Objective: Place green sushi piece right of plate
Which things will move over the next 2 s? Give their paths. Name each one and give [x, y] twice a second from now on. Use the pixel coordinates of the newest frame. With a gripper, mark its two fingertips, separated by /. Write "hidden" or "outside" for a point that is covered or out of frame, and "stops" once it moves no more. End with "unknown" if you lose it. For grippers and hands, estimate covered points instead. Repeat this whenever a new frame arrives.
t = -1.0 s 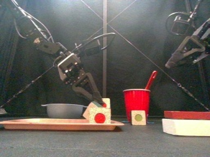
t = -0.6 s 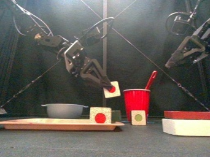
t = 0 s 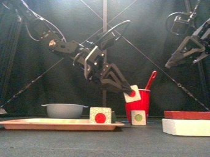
wooden block with red dot: [132, 94] [140, 105] [141, 115] stops
left gripper: [132, 93]/[127, 94] [141, 104]/[135, 105] [142, 115]/[136, 115] stops

